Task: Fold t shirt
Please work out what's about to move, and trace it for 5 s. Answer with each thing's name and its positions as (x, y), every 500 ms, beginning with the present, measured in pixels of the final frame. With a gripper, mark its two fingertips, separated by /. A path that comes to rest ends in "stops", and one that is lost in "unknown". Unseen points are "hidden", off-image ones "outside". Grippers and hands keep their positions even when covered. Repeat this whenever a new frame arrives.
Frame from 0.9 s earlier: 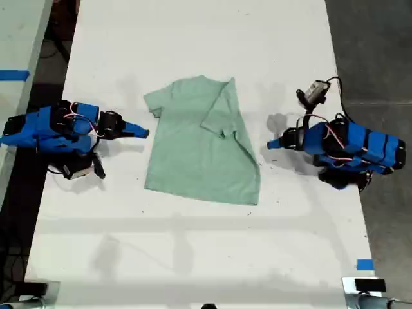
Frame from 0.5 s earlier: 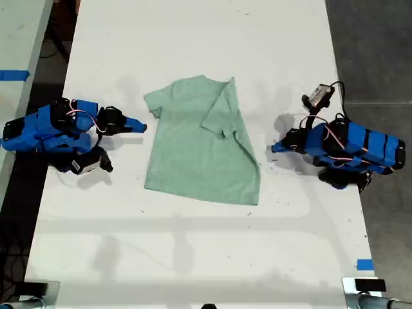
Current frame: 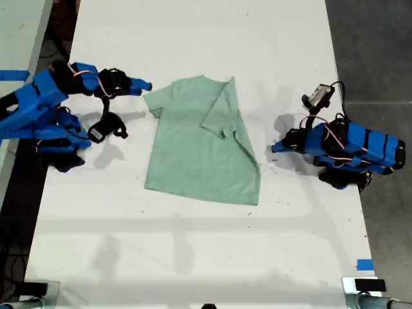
robot's left gripper: (147, 98)/(151, 96) (146, 94)/(156, 92) (154, 93)/(155, 93) (202, 101)/(212, 100) (158, 101)/(158, 101) (146, 131)/(146, 131) (146, 131)/(146, 131) (145, 130)/(145, 130) (145, 129)/(145, 129) (145, 133)/(145, 133) (144, 133)/(144, 133)

